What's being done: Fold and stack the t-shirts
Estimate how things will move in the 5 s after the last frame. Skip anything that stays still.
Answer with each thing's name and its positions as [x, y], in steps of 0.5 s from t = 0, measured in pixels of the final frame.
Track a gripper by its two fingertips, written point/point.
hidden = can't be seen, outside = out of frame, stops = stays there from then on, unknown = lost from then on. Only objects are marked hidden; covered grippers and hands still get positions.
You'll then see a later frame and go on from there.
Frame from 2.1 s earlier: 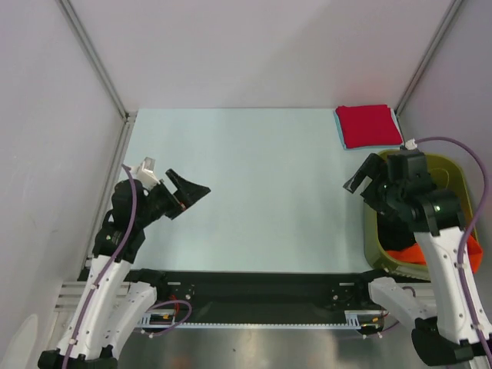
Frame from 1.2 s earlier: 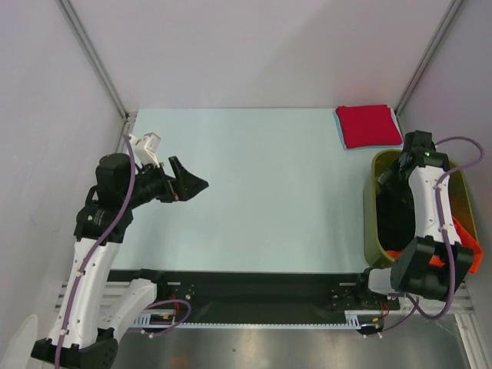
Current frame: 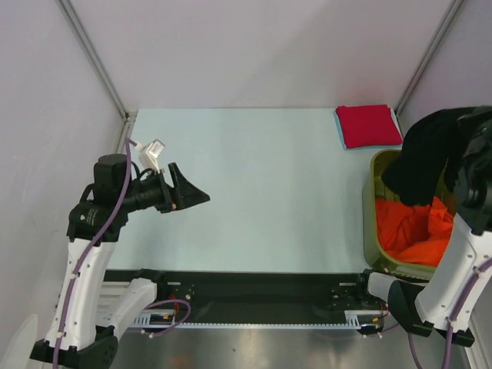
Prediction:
black t-shirt: [430, 154] [404, 119] [232, 188] [222, 202] [221, 202] [221, 202] [240, 196] [274, 189] [256, 204] stops
robot's left gripper: [194, 199]/[208, 196] [186, 210]/[198, 206] [179, 212]/[191, 206] [202, 212]/[217, 203] [198, 199]/[217, 194] [190, 196]/[210, 191] [187, 210]/[205, 204] [174, 206]/[193, 197] [184, 213]/[206, 205] [226, 195]/[250, 195] [230, 204]/[236, 205]
robot's right gripper: [485, 108]/[485, 108] [418, 34]/[418, 34] [247, 192]/[259, 195] [260, 214]/[272, 215] [250, 201]/[260, 204] [250, 201]/[259, 203] [265, 199]/[265, 199] [230, 170]/[231, 169] [282, 189]/[299, 190] [296, 202]/[312, 207] [302, 205]/[302, 205]

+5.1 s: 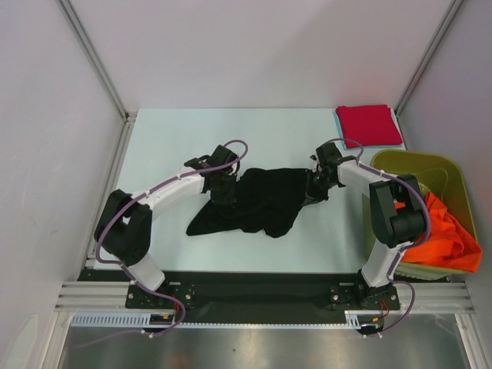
black t-shirt: [256, 204] [258, 197] [237, 193] [224, 199] [228, 156] [234, 177] [226, 171] [230, 192] [246, 182] [247, 184] [248, 186]
robot's left gripper: [231, 205]/[232, 205] [202, 170]/[202, 170] [142, 179]/[142, 179] [158, 150]/[158, 150] [136, 103]/[136, 103] [165, 117]/[165, 117] [121, 120]/[121, 120] [193, 106]/[193, 106] [184, 120]/[206, 122] [197, 221]/[210, 220] [197, 245]/[207, 241]
robot's right gripper: [302, 204]/[302, 204] [327, 164]/[327, 164] [386, 142]/[386, 142] [365, 144]/[365, 144] [367, 137]/[367, 137] [361, 163]/[361, 163] [389, 148]/[389, 148] [354, 150]/[354, 150] [350, 162]/[350, 162] [341, 165]/[341, 165] [338, 169]/[338, 169]

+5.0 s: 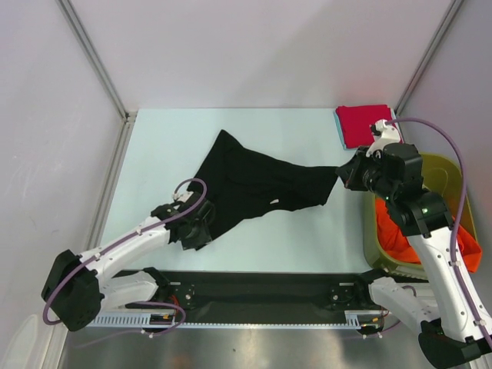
black t-shirt: [248, 186] [248, 186] [248, 186] [246, 181] [242, 166] [239, 152] [245, 179] [263, 213] [255, 165] [247, 148] [255, 193]
robot's left gripper: [197, 245]/[207, 241] [192, 249]/[203, 244] [193, 248]/[198, 245] [195, 237]/[195, 237] [185, 146]/[185, 146] [119, 96]/[119, 96] outside [21, 114]/[21, 114] [52, 67]/[52, 67] outside outside
robot's right gripper: [338, 169]/[338, 169] [339, 169]/[339, 169] [338, 169]/[338, 169] [337, 169]/[337, 169] [351, 119]/[351, 119] [385, 69]/[385, 69] outside outside outside outside outside

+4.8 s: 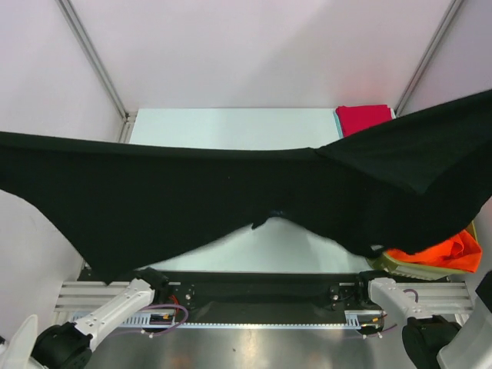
black t-shirt: [250, 191] [265, 198] [246, 185] [246, 182] [246, 179] [246, 178] [246, 174] [246, 172] [246, 175] [246, 178] [246, 179]
robot's left gripper: outside [112, 62]/[112, 62] [149, 111]/[149, 111] [156, 119]/[156, 119] [155, 140]/[155, 140] [153, 147]/[153, 147] [149, 110]/[149, 110] [158, 110]/[158, 110] [151, 127]/[151, 127] [151, 146]/[151, 146] [151, 158]/[151, 158]
robot's right gripper: outside outside [315, 67]/[315, 67] [307, 77]/[307, 77] [311, 91]/[311, 91] [309, 114]/[309, 114] [306, 100]/[306, 100] [313, 83]/[313, 83] [315, 103]/[315, 103] [315, 119]/[315, 119] [313, 124]/[313, 124]

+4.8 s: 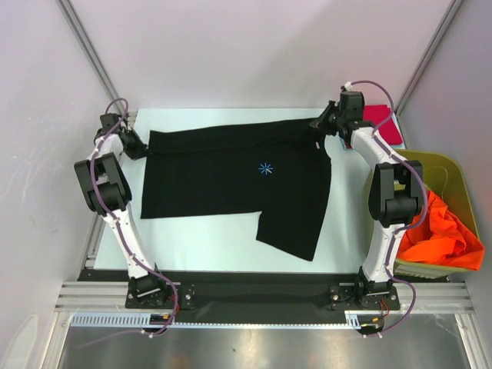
black t-shirt: [246, 178] [245, 179] [245, 179] [245, 179] [245, 179] [245, 181] [239, 189] stops
robot's left gripper: [150, 154]/[150, 154] [150, 159]/[150, 159] [149, 160]/[149, 160] [133, 174]/[144, 166] [162, 199]/[171, 190] [155, 209]/[162, 199] [148, 236]/[154, 222] [138, 194]/[146, 180] [130, 161]/[138, 149] [134, 159]/[140, 150] [133, 152]/[138, 144]
robot's right gripper: [312, 125]/[312, 125] [314, 126]/[314, 126] [315, 128]/[315, 128] [313, 148]/[325, 152] [273, 195]/[287, 193] [283, 222]/[298, 221] [290, 253]/[306, 253] [301, 159]/[315, 164] [292, 115]/[303, 119] [301, 120]/[308, 123] [301, 121]/[306, 123]

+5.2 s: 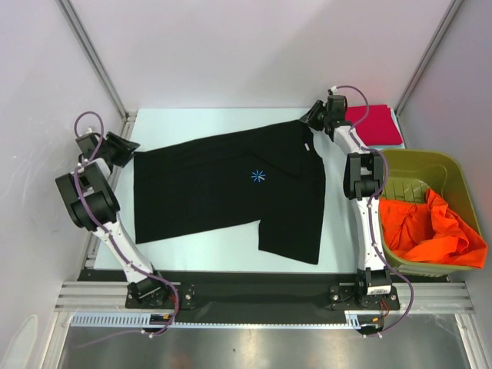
robot's left gripper: [134, 154]/[139, 145] [132, 151]/[137, 143] [132, 154]/[136, 146] [136, 151]/[136, 151] [135, 150]/[135, 150] [134, 149]/[134, 149] [131, 158]/[136, 148] [127, 177]/[133, 166] [195, 197]/[203, 190] stops
robot's right gripper: [301, 120]/[304, 122] [302, 121]/[302, 121] [302, 121]/[302, 122] [302, 121]/[302, 121] [306, 121]/[306, 121] [308, 120]/[308, 120] [311, 107]/[316, 112] [308, 113]/[323, 120] [301, 172]/[312, 176] [296, 177]/[304, 178] [297, 168]/[299, 168]

